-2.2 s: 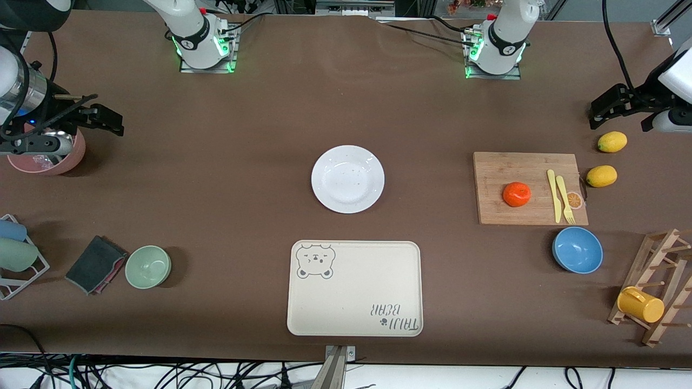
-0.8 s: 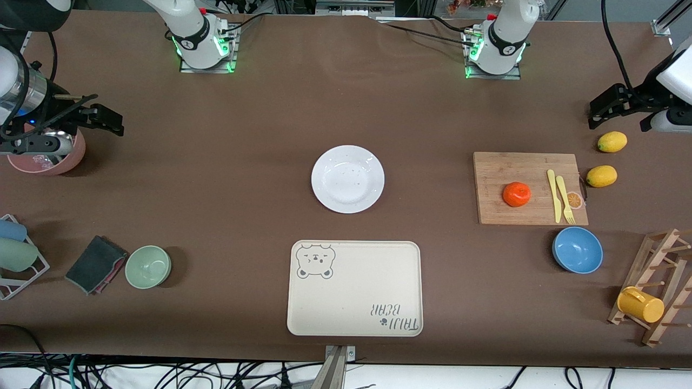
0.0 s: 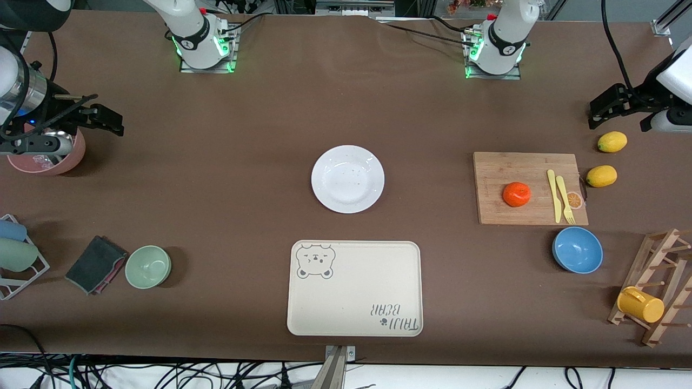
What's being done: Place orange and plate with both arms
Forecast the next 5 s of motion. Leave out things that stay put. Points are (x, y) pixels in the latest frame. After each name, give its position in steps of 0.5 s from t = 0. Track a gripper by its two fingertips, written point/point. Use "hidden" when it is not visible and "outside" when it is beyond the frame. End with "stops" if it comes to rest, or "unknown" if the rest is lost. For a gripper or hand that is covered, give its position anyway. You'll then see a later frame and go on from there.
robot's left gripper: (592, 124)/(640, 127) (591, 124)/(639, 127) (591, 124)/(638, 127) (591, 124)/(638, 127) (591, 124)/(638, 127) (591, 127)/(638, 130) (573, 138)/(617, 141) (553, 165)/(591, 167) (521, 190)/(553, 192) (511, 195)/(540, 196) (505, 197)/(533, 198)

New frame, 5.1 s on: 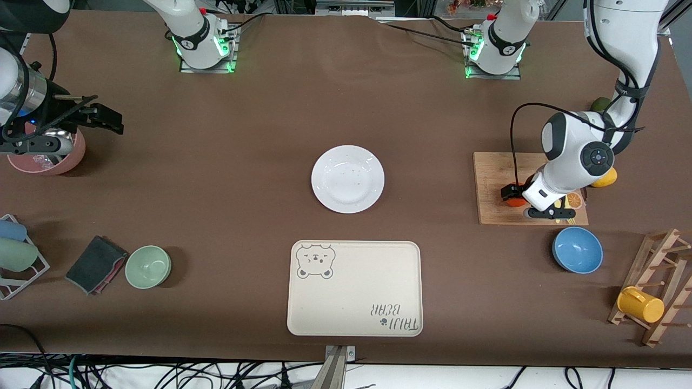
orange: (517, 194) (515, 194) (491, 191) (440, 177) (364, 156) (358, 164) (351, 173) (347, 178) stops
robot's left gripper: (505, 197)/(531, 198) (506, 198)/(528, 199) (499, 198)/(523, 200) (421, 176)/(443, 174) (353, 158)/(375, 154) (339, 175)/(360, 170) (335, 181)/(361, 175) (362, 193)/(389, 183) (482, 178)/(511, 168) (568, 139)/(607, 135) (593, 121)/(637, 117)
robot's right gripper: (78, 129)/(120, 130) (78, 129)/(120, 130) (78, 129)/(120, 130) (78, 129)/(120, 130) (78, 128)/(120, 129) (104, 138)/(144, 136) (211, 171)/(241, 165) (258, 179)/(283, 177) (287, 174)/(305, 173) (301, 179)/(318, 180) (306, 186)/(324, 187)

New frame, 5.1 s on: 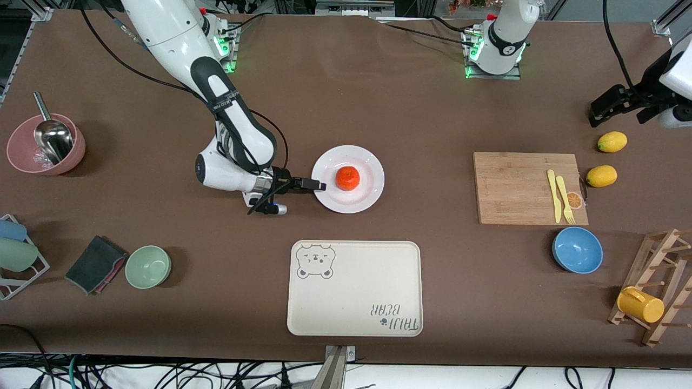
orange: (347, 178) (347, 178) (348, 185) (349, 203) (349, 216) (347, 236) (340, 267) (334, 287) (331, 294) stops
white plate: (347, 178) (347, 179) (350, 181) (352, 189) (351, 202) (348, 222) (343, 253) (338, 274) (335, 281) stops
robot's left gripper: (593, 122)/(637, 119) (602, 138)/(646, 133) stops
robot's right gripper: (307, 186)/(324, 187) (314, 188)/(327, 187) (323, 189)/(325, 188) (325, 192)/(327, 191) (325, 203)/(326, 203) (318, 224)/(320, 223) (312, 255)/(313, 255) (309, 272)/(311, 272) (305, 276)/(306, 276) (301, 277)/(311, 277) (297, 279)/(312, 276)

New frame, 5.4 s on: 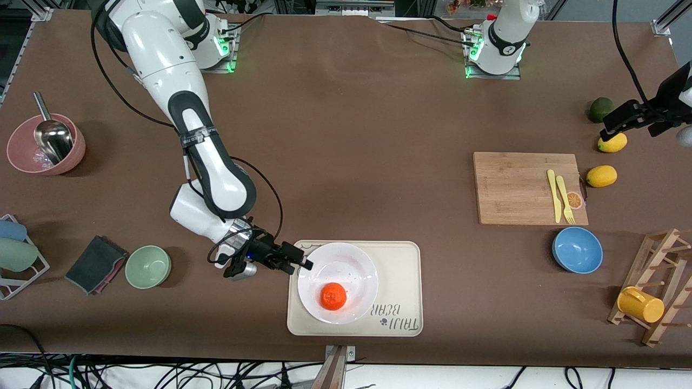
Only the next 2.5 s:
robot's right gripper: (294, 271)/(311, 267) (271, 251)/(293, 242) (216, 215)/(245, 206) (181, 176)/(216, 171) (104, 148)/(142, 150) (66, 129)/(104, 134)

